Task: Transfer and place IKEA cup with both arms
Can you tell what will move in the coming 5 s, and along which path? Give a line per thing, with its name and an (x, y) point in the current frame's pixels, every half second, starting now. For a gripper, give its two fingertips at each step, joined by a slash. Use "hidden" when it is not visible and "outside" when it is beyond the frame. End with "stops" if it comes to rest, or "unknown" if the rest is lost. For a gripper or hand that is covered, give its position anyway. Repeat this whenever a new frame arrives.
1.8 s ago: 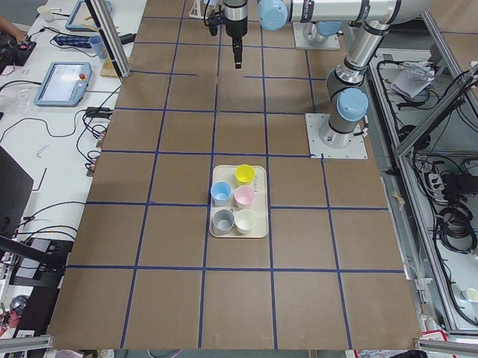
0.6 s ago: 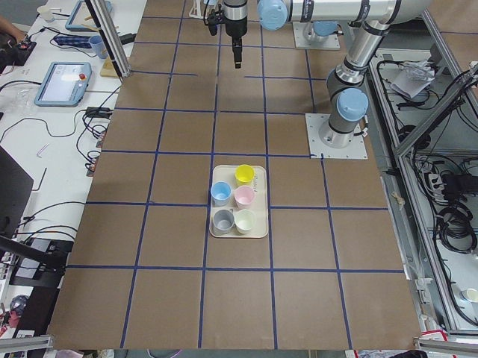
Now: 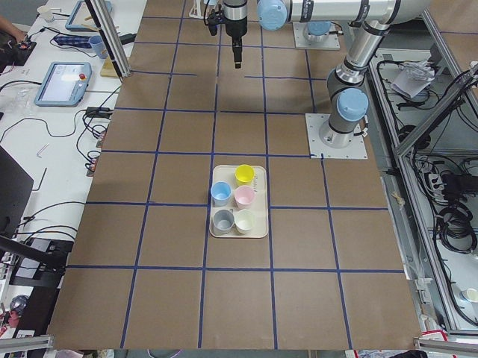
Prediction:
robot's left gripper: (238, 68)/(237, 53) (238, 68)/(237, 53) (238, 68)/(237, 53) (238, 68)/(237, 54) (238, 68)/(237, 53) (239, 68)/(237, 54) (239, 67)/(237, 53) (238, 66)/(237, 52) (236, 66)/(235, 52) (233, 67)/(232, 52) (228, 59)/(227, 43)

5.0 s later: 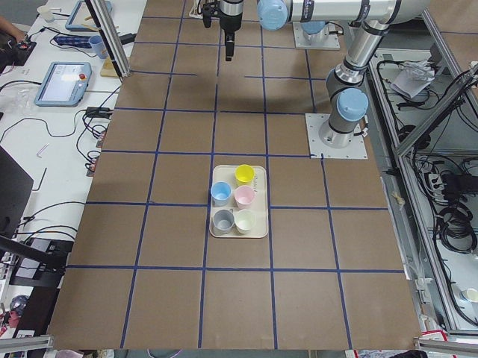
robot's left gripper: (228, 59)/(227, 43) (225, 39)/(223, 16) (220, 14)/outside outside outside outside outside outside outside outside outside

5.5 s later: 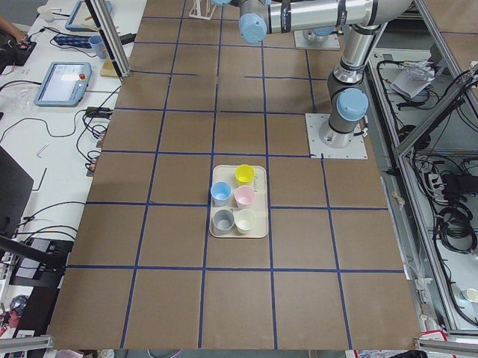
light blue cup: hidden hidden hidden (213, 21) (217, 57) (222, 92) (224, 122) (222, 145) (221, 168) (223, 171) (225, 173)
robot's left gripper: outside outside outside (206, 8)/(206, 7) (215, 51)/(214, 50) (223, 91)/(223, 91) (224, 124)/(224, 123) (223, 149)/(223, 149) (224, 163)/(224, 163) (225, 166)/(225, 166) (226, 170)/(227, 161)

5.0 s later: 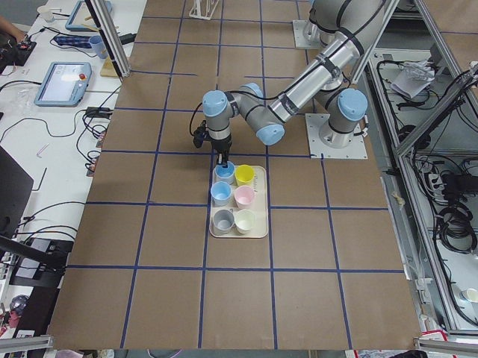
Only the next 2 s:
robot's left gripper: (226, 170)/(227, 161) (221, 163)/(226, 147) (216, 122)/(220, 105) (224, 75)/(227, 59) (236, 59)/(239, 44)

